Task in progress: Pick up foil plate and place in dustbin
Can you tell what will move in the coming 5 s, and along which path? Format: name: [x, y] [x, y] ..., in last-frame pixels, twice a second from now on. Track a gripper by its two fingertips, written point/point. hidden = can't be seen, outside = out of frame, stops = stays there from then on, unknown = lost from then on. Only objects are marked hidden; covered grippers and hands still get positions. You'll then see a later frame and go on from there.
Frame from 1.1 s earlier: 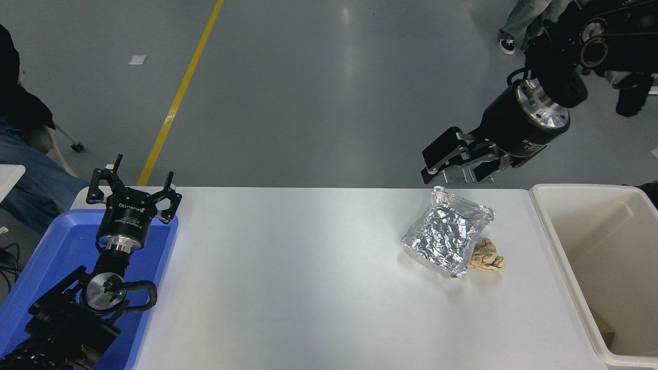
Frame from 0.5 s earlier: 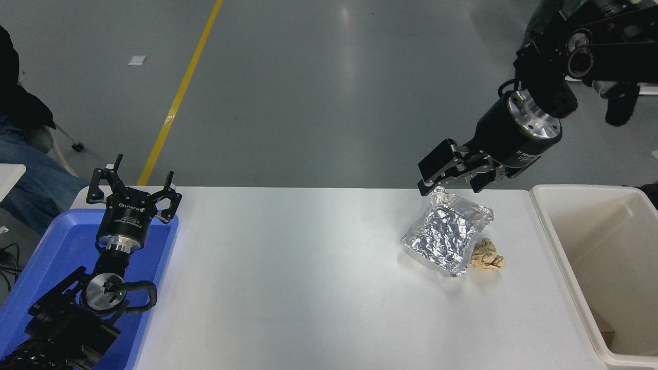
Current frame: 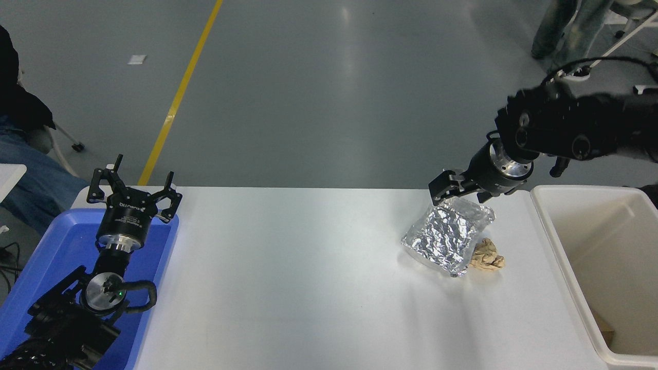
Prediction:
crumpled foil plate: [447, 232] [447, 232] [447, 232] [445, 231] [444, 235] [449, 227] [457, 188] [483, 149] [562, 145] [634, 193] [621, 257]
crumpled brown paper ball: [486, 256] [486, 256] [486, 256] [485, 256] [492, 260] [507, 265] [514, 268] stops
robot's right gripper: [434, 199]/[478, 197] [454, 216]/[494, 217] [457, 230]/[495, 235] [461, 232]/[490, 236] [472, 237]/[476, 237] [471, 233]/[471, 233] [485, 179]/[485, 179] [514, 130]/[514, 130] [582, 126]/[582, 126] outside [651, 251]/outside

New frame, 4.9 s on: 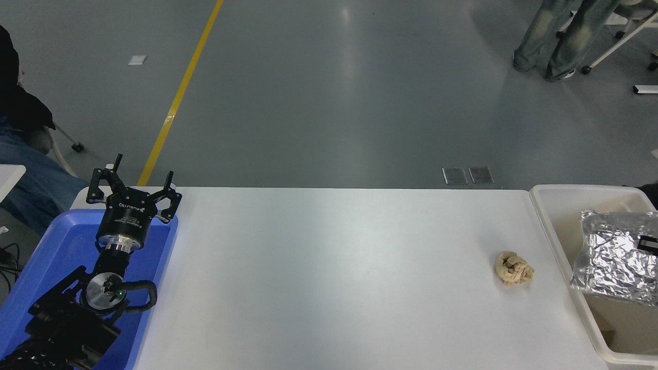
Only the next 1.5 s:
robot's right gripper: outside [626, 261]/outside [581, 193]/[632, 201] [474, 147]/[524, 152]

